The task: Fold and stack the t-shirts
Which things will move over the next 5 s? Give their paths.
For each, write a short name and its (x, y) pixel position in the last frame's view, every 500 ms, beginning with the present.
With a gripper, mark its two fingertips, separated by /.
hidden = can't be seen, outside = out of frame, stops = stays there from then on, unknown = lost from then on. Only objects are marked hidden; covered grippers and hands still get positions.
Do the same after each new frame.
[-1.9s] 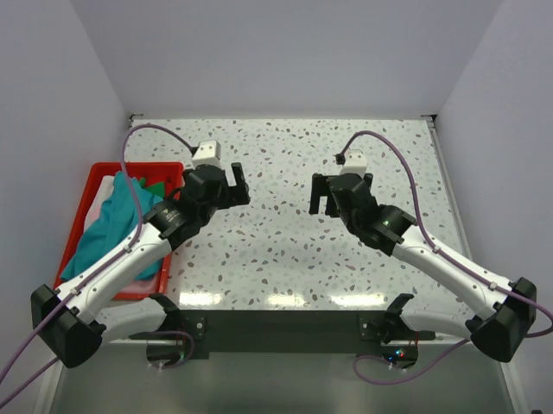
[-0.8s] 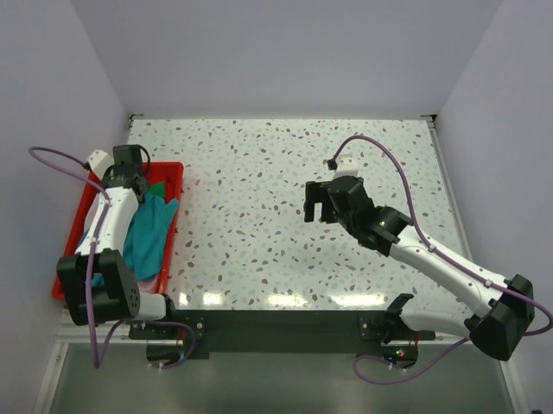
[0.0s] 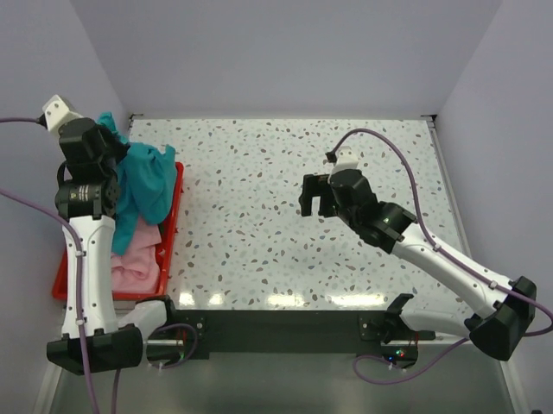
teal t-shirt: (138, 183) (240, 173) (289, 211) (295, 205) (296, 205) (296, 205) (310, 173) (322, 187) stops
robot's left gripper: (114, 138)/(115, 138) (228, 119)/(229, 119) (250, 164)/(269, 158) (234, 218)/(247, 214) (207, 202)/(221, 193) (212, 200)/(224, 192) (248, 211)/(260, 207) (275, 201)/(288, 197) (287, 195)/(299, 195) (293, 193)/(304, 197) (303, 199)/(314, 205)
robot's right gripper: (300, 198)/(331, 194) (309, 178)/(343, 176) (307, 198)/(339, 196) (283, 234)/(307, 227) (250, 245)/(269, 232) (265, 239)/(265, 239) (345, 129)/(345, 129) (360, 139)/(360, 139) stops

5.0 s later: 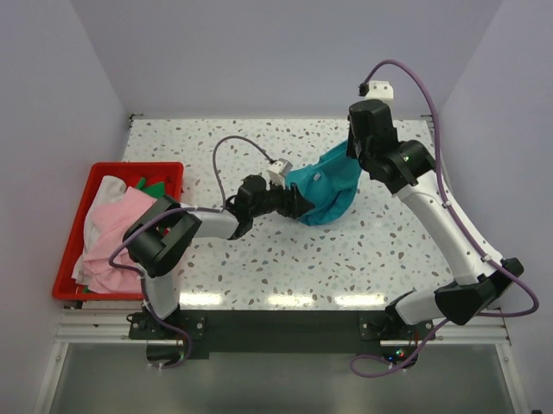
teal t-shirt: (322, 188) (322, 180) (248, 145) (258, 140) (279, 172) (293, 194) (293, 194) (284, 187) (287, 183) stops
robot's left gripper: (303, 199)/(314, 205) (292, 174)/(292, 174) (177, 60)/(177, 60) (255, 24)/(255, 24) (274, 138)/(296, 135) (223, 176)/(236, 168) (220, 176)/(230, 171) (225, 156)/(225, 156) (223, 124)/(238, 119) (211, 172)/(226, 163) (199, 217)/(218, 206)
robot's right gripper: (358, 139)/(359, 139) (356, 141)/(356, 141) (293, 135)/(293, 135) (344, 114)/(344, 114) (370, 182)/(382, 190) (349, 186)/(368, 193) (342, 205)/(358, 208) (356, 215)/(356, 215) (344, 229)/(361, 237) (350, 198)/(368, 206) (361, 213)/(361, 213)

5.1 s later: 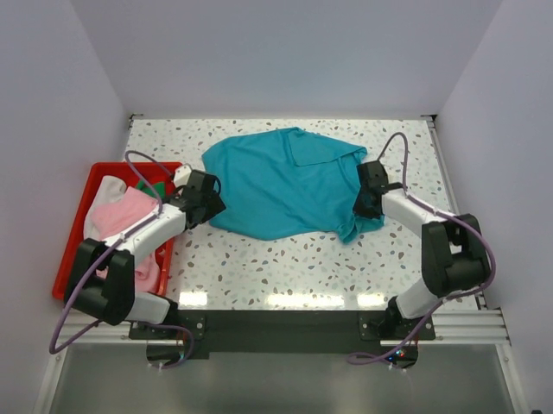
teal t-shirt: (288, 183) (288, 183) (289, 175) (292, 171) (292, 171) (292, 171) (292, 171) (287, 165) (302, 174) (294, 186) (302, 84)
robot's left gripper: (199, 218)/(218, 207) (212, 223)/(220, 218) (212, 199)/(212, 199) (215, 174)/(233, 165) (211, 209)/(223, 202) (219, 200)/(225, 196) (218, 192)/(218, 192) (198, 176)/(198, 176) (150, 129)/(150, 129) (211, 81)/(211, 81) (182, 35)/(182, 35)
robot's right gripper: (361, 213)/(361, 213) (367, 206)/(367, 206) (376, 181)/(376, 181) (363, 157)/(363, 157) (362, 162)/(362, 162) (362, 161)/(362, 161) (364, 161)/(364, 161) (387, 152)/(387, 152) (453, 105)/(453, 105) (376, 72)/(376, 72) (419, 34)/(419, 34)

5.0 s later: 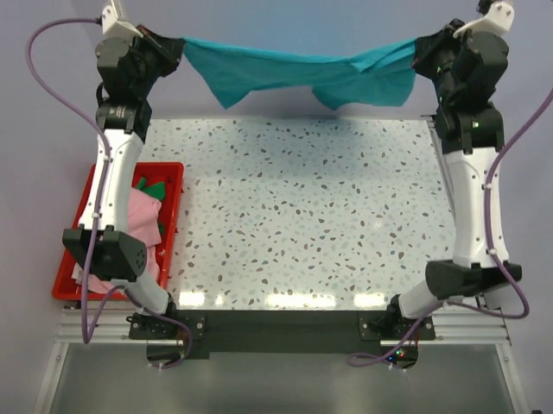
teal t-shirt: (302, 76) (299, 161) (297, 196) (296, 196) (296, 193) stops
robot's left gripper: (183, 41)/(183, 41) (209, 195)/(209, 195) (208, 232)/(208, 232) (209, 210)/(209, 210) (208, 207)/(208, 207) (205, 204)/(209, 201) (197, 191)/(212, 178) (205, 146)/(218, 138) (211, 150)/(221, 144) (211, 152)/(221, 147) (214, 151)/(217, 149)
robot's right gripper: (419, 40)/(419, 40) (381, 205)/(381, 205) (382, 240)/(382, 240) (378, 209)/(378, 209) (373, 192)/(373, 193) (368, 183)/(370, 185) (352, 184)/(364, 189) (345, 155)/(355, 159) (341, 131)/(353, 134) (345, 135)/(358, 137) (350, 136)/(351, 136)

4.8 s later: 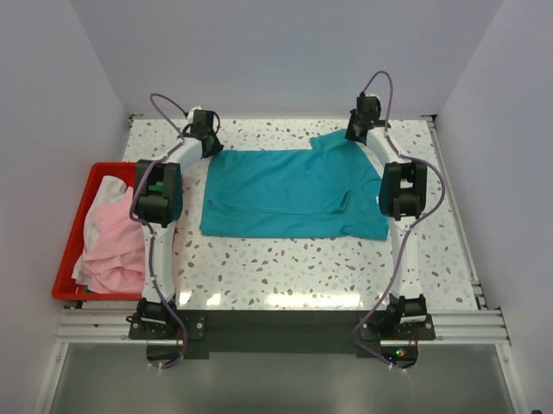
teal t-shirt: (296, 191) (296, 191) (295, 188) (294, 194) (294, 201) stops
robot's left gripper: (213, 151)/(218, 149) (214, 150)/(216, 149) (213, 143)/(214, 143) (208, 154)/(209, 153) (203, 171)/(204, 171) (197, 187)/(210, 179) (219, 166)/(230, 160) (265, 177)/(277, 175) (298, 175)/(311, 174) (314, 178)/(327, 178) (321, 181)/(331, 181)
robot's right gripper: (349, 136)/(353, 137) (351, 137)/(351, 137) (355, 127)/(355, 127) (361, 146)/(361, 146) (365, 166)/(365, 166) (360, 179)/(371, 185) (353, 159)/(365, 164) (351, 180)/(362, 183) (357, 188)/(357, 188) (351, 198)/(351, 198) (354, 198)/(359, 200)

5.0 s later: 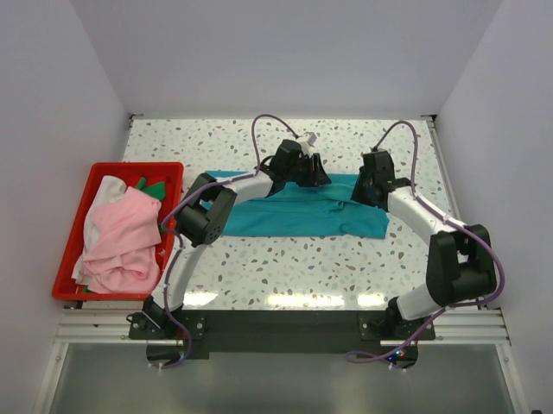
robot's left gripper: (322, 181)/(331, 182) (326, 181)/(330, 181) (320, 180)/(329, 180) (319, 180)/(329, 180) (323, 182)/(332, 182) (326, 186)/(329, 187) (321, 189)/(330, 190) (326, 180)/(333, 181) (323, 182)/(333, 183) (324, 186)/(332, 188) (324, 193)/(327, 193)
robot's right gripper: (354, 197)/(360, 198) (359, 186)/(367, 189) (360, 191)/(360, 191) (360, 200)/(360, 200) (359, 205)/(359, 205) stops

